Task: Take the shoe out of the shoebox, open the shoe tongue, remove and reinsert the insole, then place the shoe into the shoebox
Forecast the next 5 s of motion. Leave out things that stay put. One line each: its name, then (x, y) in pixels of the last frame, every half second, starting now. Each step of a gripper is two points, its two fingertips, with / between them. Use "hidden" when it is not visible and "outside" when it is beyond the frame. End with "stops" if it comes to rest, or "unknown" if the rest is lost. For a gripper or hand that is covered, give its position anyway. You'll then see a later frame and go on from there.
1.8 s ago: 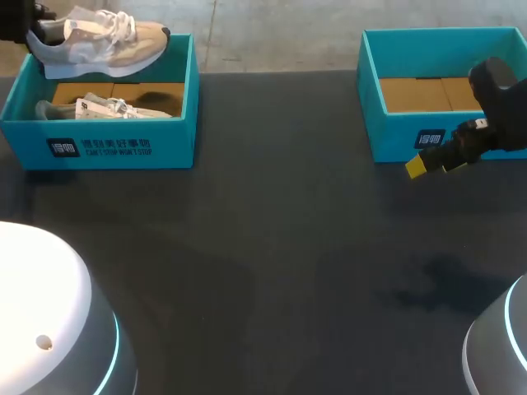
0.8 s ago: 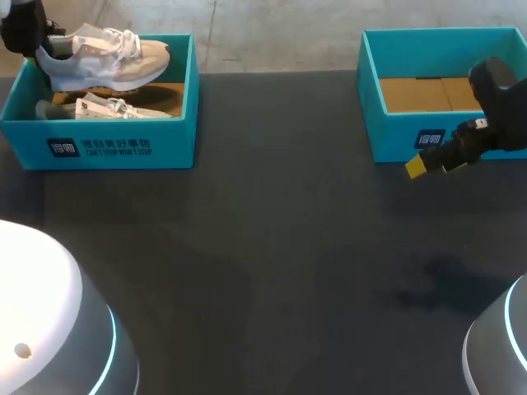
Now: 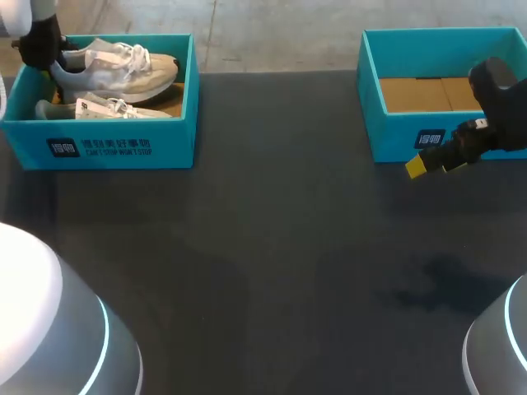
white sneaker with tan toe: (114, 74) (119, 79) (120, 81) stops
robot's left gripper: (58, 76)/(52, 76) (64, 81)/(57, 81) (65, 85)/(59, 84) (72, 84)/(50, 83) (76, 70)/(44, 71) (68, 56)/(31, 58) (64, 54)/(26, 56) (59, 52)/(21, 54) (56, 51)/(16, 52) (48, 60)/(10, 61) (48, 80)/(11, 79)

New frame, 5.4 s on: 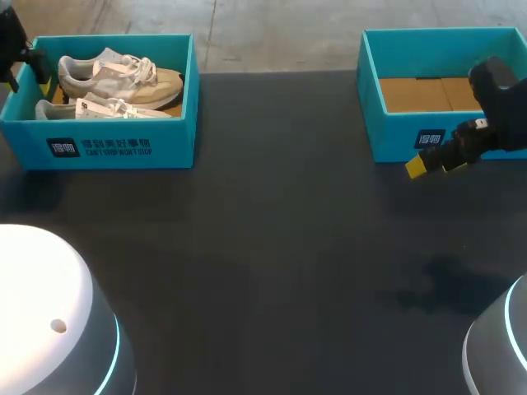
white sneaker with black logo: (105, 122) (105, 122) (105, 122) (105, 122) (105, 122) (105, 122) (105, 121) (104, 117) (99, 106) (93, 90) (85, 77)
robot's left gripper: (45, 91)/(17, 90) (48, 101)/(25, 99) (48, 108)/(27, 106) (49, 114)/(29, 112) (52, 120)/(34, 119) (55, 126)/(35, 126) (53, 129)/(38, 128) (48, 125)/(40, 125) (40, 116)/(32, 114) (30, 94)/(22, 93) (17, 74)/(9, 72)

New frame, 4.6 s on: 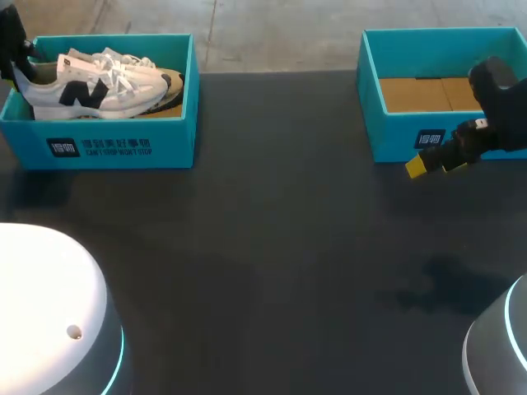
white sneaker with black logo: (92, 86) (83, 75) (82, 75) (81, 74) (87, 73) (107, 77) (140, 98) (175, 127) (196, 137) (229, 154) (248, 165)
robot's left gripper: (28, 90)/(20, 89) (16, 71)/(8, 70) (15, 72)/(7, 71) (13, 74)/(5, 72) (12, 63)/(4, 61) (34, 70)/(26, 68) (65, 86)/(57, 84) (95, 109)/(87, 106) (115, 127)/(106, 125) (148, 143)/(139, 141) (173, 151)/(165, 148)

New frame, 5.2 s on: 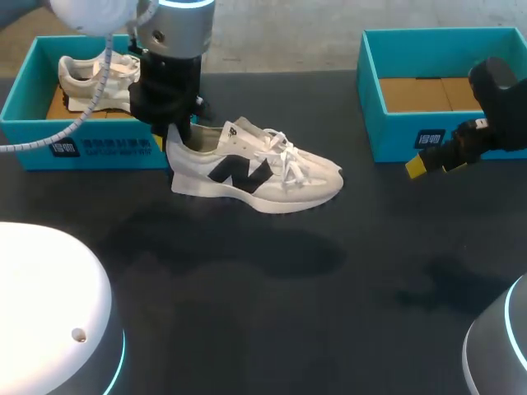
white sneaker with black logo: (252, 168) (262, 164) (267, 185) (273, 215) (279, 237) (281, 240) stops
robot's left gripper: (173, 151)/(165, 148) (178, 154)/(170, 152) (190, 182)/(182, 180) (197, 211)/(190, 209) (206, 232)/(198, 231) (209, 236)/(201, 235) (227, 234)/(194, 229) (225, 208)/(179, 213) (202, 183)/(160, 205) (166, 194)/(133, 226) (150, 201)/(123, 240)

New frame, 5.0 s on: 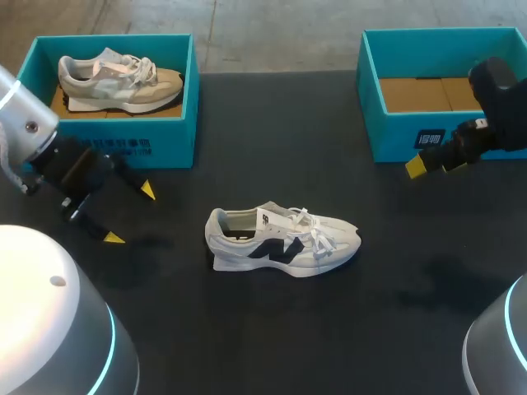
robot's left gripper: (150, 201)/(123, 240) (147, 201)/(125, 242) (135, 214)/(116, 256) (128, 224)/(114, 264) (129, 228)/(116, 266) (130, 227)/(116, 265) (130, 227)/(116, 265) (133, 222)/(122, 259) (138, 221)/(134, 258) (144, 217)/(140, 253) (144, 218)/(140, 254)

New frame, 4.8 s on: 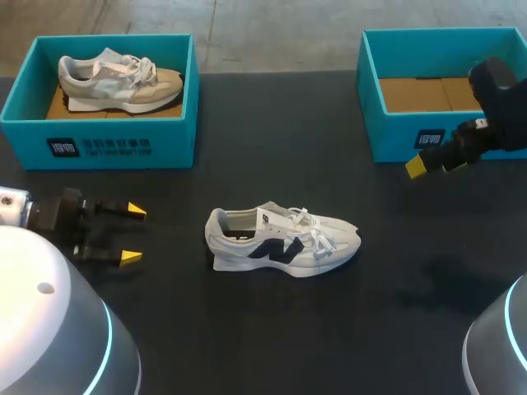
robot's left gripper: (145, 218)/(141, 254) (147, 218)/(144, 253) (172, 220)/(171, 255) (193, 225)/(191, 259) (206, 224)/(203, 260) (221, 221)/(217, 256) (232, 224)/(228, 259) (235, 228)/(232, 257) stops
robot's right gripper: (410, 172)/(441, 167) (410, 172)/(441, 167) (410, 173)/(441, 167) (410, 172)/(441, 167) (410, 172)/(441, 167) (410, 173)/(441, 167) (410, 173)/(441, 167) (410, 173)/(441, 167) (410, 173)/(441, 167) (409, 174)/(440, 170) (350, 182)/(392, 182)

